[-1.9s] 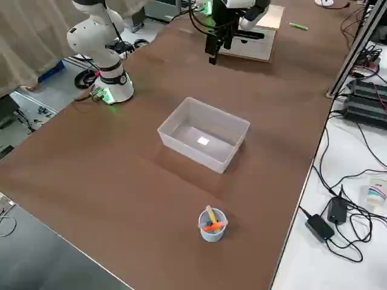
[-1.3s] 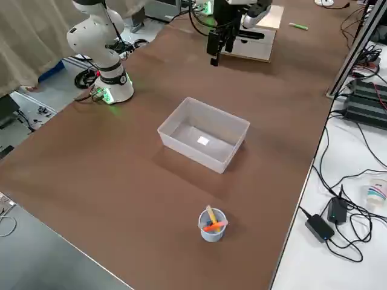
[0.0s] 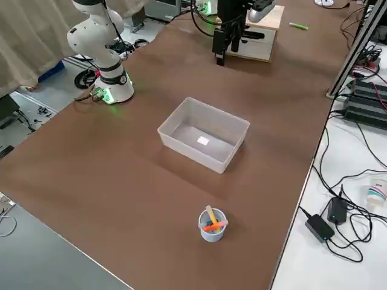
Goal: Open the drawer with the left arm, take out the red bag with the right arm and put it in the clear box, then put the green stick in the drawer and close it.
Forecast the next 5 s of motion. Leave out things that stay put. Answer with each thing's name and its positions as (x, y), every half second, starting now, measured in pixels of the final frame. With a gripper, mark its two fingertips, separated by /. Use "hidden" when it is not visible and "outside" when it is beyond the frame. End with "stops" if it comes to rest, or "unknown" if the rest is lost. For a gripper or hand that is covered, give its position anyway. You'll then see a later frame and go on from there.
white wooden drawer with black handle: (248, 31) (248, 31) (248, 31) (248, 32) (247, 33) (246, 35) (245, 38) stops
left gripper: (221, 65)/(235, 51) (224, 64)/(238, 49) (228, 64)/(241, 47) (228, 64)/(241, 47) (227, 65)/(241, 48) (226, 65)/(240, 49) (227, 65)/(241, 49) (226, 67)/(241, 51) (226, 68)/(241, 52) (227, 69)/(242, 53) (232, 65)/(248, 51)

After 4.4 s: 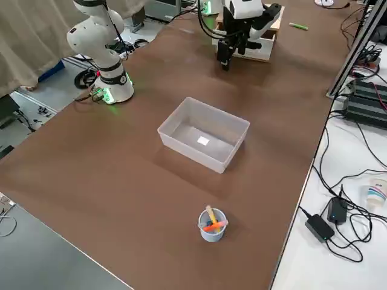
left gripper: (226, 69)/(241, 54) (231, 65)/(247, 52) (236, 61)/(253, 50) (241, 57)/(259, 48) (242, 56)/(260, 46) (242, 54)/(262, 44) (245, 44)/(265, 37) (248, 32)/(268, 28) (241, 31)/(260, 31) (234, 31)/(252, 33) (234, 34)/(251, 37)
right gripper: outside outside outside outside outside outside outside outside outside (308, 19)/(311, 13) (301, 24)/(303, 20)

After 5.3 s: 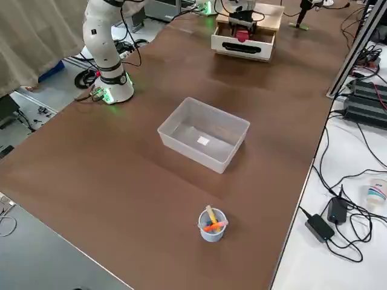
red bag: (242, 38) (244, 31) (246, 23) (245, 42) (241, 79) (232, 100) (222, 117) (211, 134) (209, 137) stops
green stick: (299, 26) (302, 22) (304, 18) hidden hidden hidden hidden hidden hidden hidden hidden
left gripper: (233, 36)/(250, 39) (236, 28)/(252, 30) (238, 20)/(254, 21) (236, 40)/(252, 38) (232, 79)/(248, 73) (228, 95)/(243, 87) (223, 105)/(239, 95) (219, 115)/(234, 103) (227, 86)/(242, 79) (233, 61)/(248, 57) (232, 55)/(246, 53)
right gripper: (297, 28)/(299, 25) (300, 24)/(302, 21) (302, 20)/(304, 17) outside outside outside outside (247, 28)/(249, 25) outside outside outside

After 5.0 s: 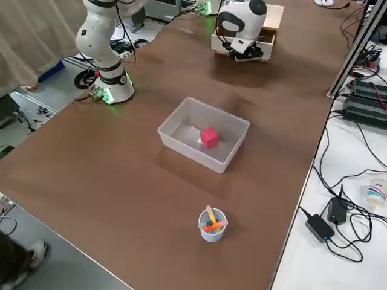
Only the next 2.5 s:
white wooden drawer with black handle: (244, 41) (246, 36) (248, 32) stops
left gripper: (232, 55)/(246, 53) (235, 49)/(246, 47) (237, 42)/(247, 41) (238, 49)/(249, 43) (239, 58)/(251, 47) (239, 67)/(253, 51)

